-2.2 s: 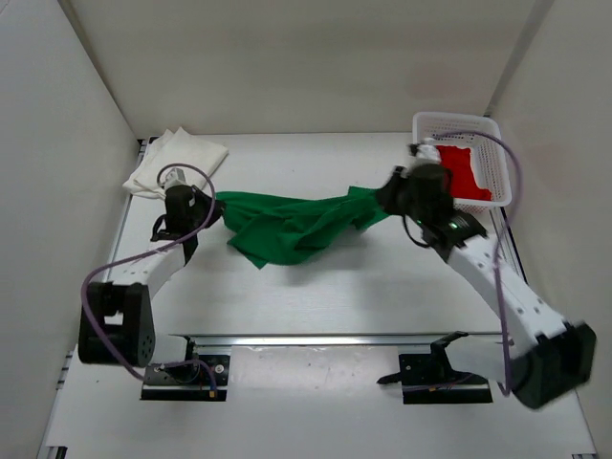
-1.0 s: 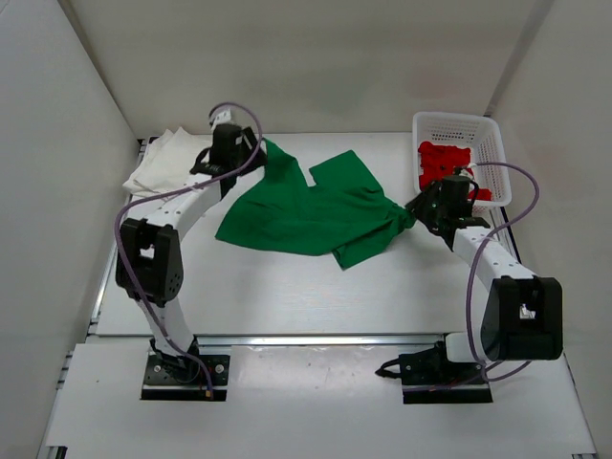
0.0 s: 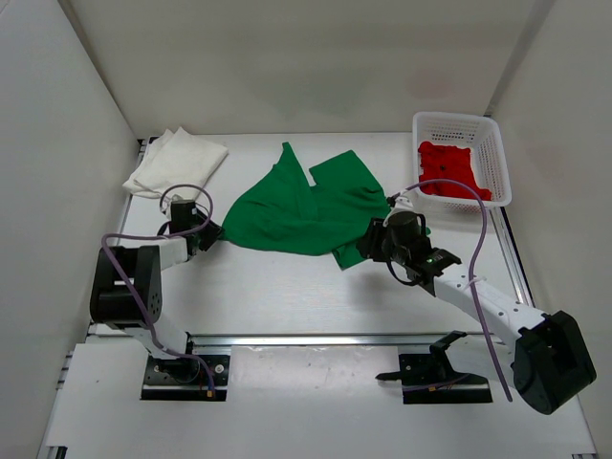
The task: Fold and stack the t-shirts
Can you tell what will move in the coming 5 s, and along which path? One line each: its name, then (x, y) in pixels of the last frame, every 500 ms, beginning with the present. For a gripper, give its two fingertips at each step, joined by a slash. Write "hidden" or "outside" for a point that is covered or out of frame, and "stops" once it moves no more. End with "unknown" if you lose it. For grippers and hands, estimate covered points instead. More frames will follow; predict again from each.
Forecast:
green t-shirt: (316, 209) (316, 209) (316, 209) (316, 209) (319, 209) (319, 209) (326, 223) (329, 227) (328, 225) (320, 208) (303, 167)
robot's left gripper: (217, 236)/(222, 230) (217, 241)/(222, 235) (219, 233)/(220, 233) (222, 226)/(222, 226) (226, 228)/(226, 228) (226, 229)/(226, 229) (227, 229)/(227, 229) (230, 233)/(230, 233) (230, 234)/(230, 234) (234, 168)/(234, 168) (141, 86)/(141, 86)
robot's right gripper: (357, 245)/(367, 246) (355, 246)/(365, 247) (357, 249)/(367, 249) (352, 270)/(368, 273) (340, 263)/(350, 265) (345, 260)/(347, 260) (374, 288)/(376, 288) (367, 295)/(384, 296) (373, 290)/(376, 290) (387, 213)/(390, 214) (424, 83)/(429, 83)

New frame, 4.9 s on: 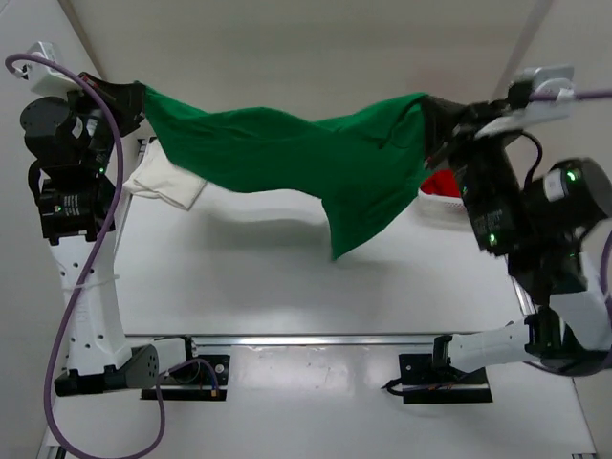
green t-shirt: (301, 161) (313, 204) (307, 174) (298, 102) (303, 170) (308, 209) (309, 209) (307, 203) stops
robot's left gripper: (142, 84)/(142, 84) (185, 141)/(185, 141) (210, 107)/(210, 107) (150, 53)/(150, 53) (191, 183)/(191, 183) (195, 249)/(195, 249) (195, 245)/(195, 245) (198, 227)/(198, 227) (197, 221)/(202, 216) (199, 244)/(205, 237) (206, 245)/(207, 244)
robot's right gripper: (415, 99)/(419, 98) (404, 78)/(408, 78) (402, 76)/(405, 76) (467, 3)/(471, 3) (427, 195)/(430, 195) (413, 266)/(415, 266) (399, 239)/(401, 239) (389, 195)/(392, 195) (387, 185)/(389, 185) (395, 207)/(397, 208) (395, 237)/(404, 240)

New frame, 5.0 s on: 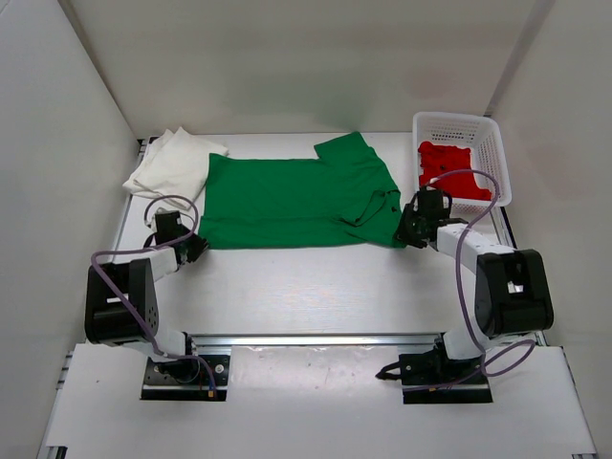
green t-shirt: (306, 200) (306, 198) (305, 197) (305, 196) (307, 202) (312, 217) (314, 225) stops
robot's left gripper: (206, 245)/(206, 244) (205, 239)/(205, 239) (201, 238)/(201, 238) (200, 240)/(200, 240) (201, 240)/(201, 240) (202, 265)/(202, 265) (213, 244)/(235, 231) (259, 247)/(266, 245) stops
robot's right gripper: (395, 237)/(404, 240) (400, 219)/(403, 219) (400, 215)/(410, 218) (401, 237)/(410, 241) (407, 233)/(409, 234) (423, 268)/(428, 272) (373, 239)/(379, 241) (353, 243)/(368, 241) (357, 241)/(360, 241) (344, 220)/(347, 220) (330, 212)/(337, 210)

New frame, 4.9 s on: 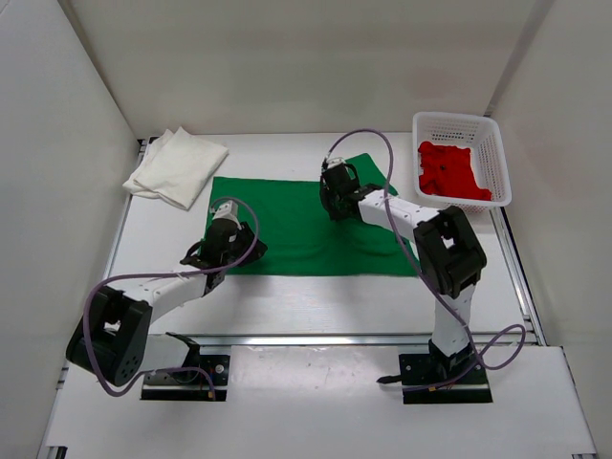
green t-shirt: (314, 225) (314, 225) (314, 225) (314, 239) stops
robot's left gripper: (259, 249)/(265, 246) (270, 252)/(277, 250) (252, 260)/(259, 258) (249, 285)/(255, 284) (223, 191)/(227, 189) (206, 195)/(211, 193) (208, 193)/(214, 190) (211, 194)/(215, 192) (213, 192)/(213, 192) (215, 194)/(215, 194) (216, 197)/(216, 197)
robot's right gripper: (334, 215)/(338, 214) (350, 220)/(352, 220) (353, 259)/(356, 259) (356, 282)/(360, 281) (331, 270)/(340, 268) (334, 278)/(342, 276) (330, 280)/(338, 277) (329, 276)/(336, 274) (335, 200)/(339, 200) (365, 169)/(371, 170) (366, 171)/(377, 171)

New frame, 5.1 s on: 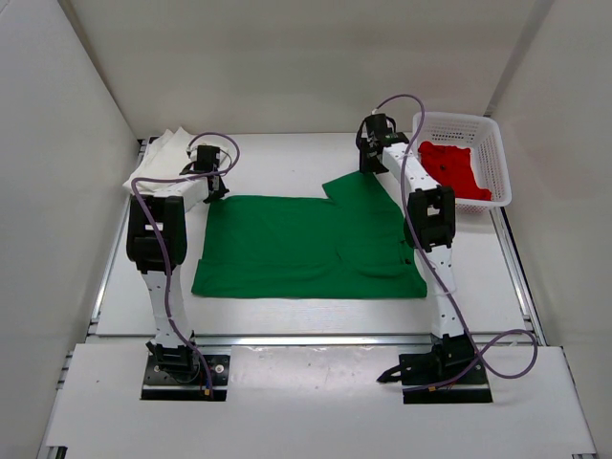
green t-shirt: (314, 243) (314, 243) (314, 243) (312, 245) (310, 248) (310, 254) (310, 258) stops
robot's left gripper: (216, 197)/(216, 197) (216, 196)/(216, 196) (217, 196)/(217, 196) (214, 191)/(214, 191) (213, 194)/(213, 194) (198, 205)/(198, 205) (196, 194)/(196, 194) (196, 228)/(196, 228) (186, 226)/(196, 219) (222, 235)/(230, 230) (221, 240)/(227, 233)
robot's right gripper: (366, 173)/(377, 173) (365, 172)/(376, 173) (364, 171)/(366, 171) (362, 173)/(364, 173) (381, 188)/(383, 188) (392, 214)/(394, 214) (394, 221)/(397, 221) (403, 256)/(405, 257) (401, 261)/(410, 264) (392, 264)/(394, 265) (386, 255)/(389, 256)

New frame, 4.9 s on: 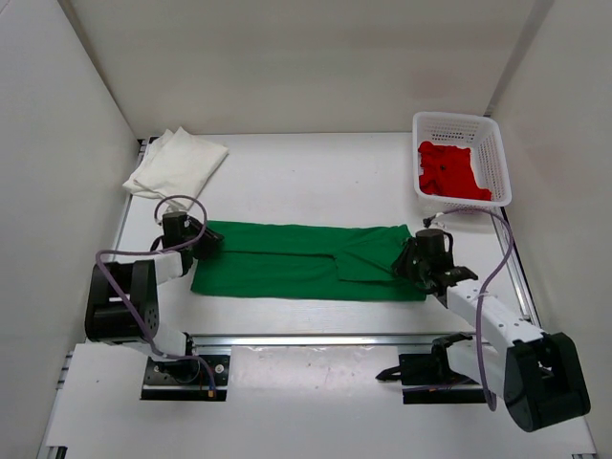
green t-shirt: (308, 262) (303, 256) (280, 224) (274, 215) (288, 219) (309, 225) (320, 227) (323, 228) (323, 228) (322, 239) (325, 215)
robot's left gripper: (217, 243)/(222, 236) (268, 228)/(276, 224) (258, 246)/(270, 243) (239, 239)/(252, 235) (240, 240)/(253, 237) (244, 245)/(257, 242) (256, 273)/(271, 274) (267, 298)/(280, 300) (281, 304)/(285, 305) (281, 316)/(281, 316) (289, 237)/(289, 237)
robot's right gripper: (392, 265)/(395, 266) (361, 249)/(363, 249) (313, 169)/(320, 170) (297, 234)/(301, 232) (272, 259)/(280, 258) (309, 255)/(311, 256) (355, 270)/(366, 272) (361, 301)/(369, 303) (357, 306)/(363, 307) (358, 321)/(360, 321) (366, 247)/(369, 247)

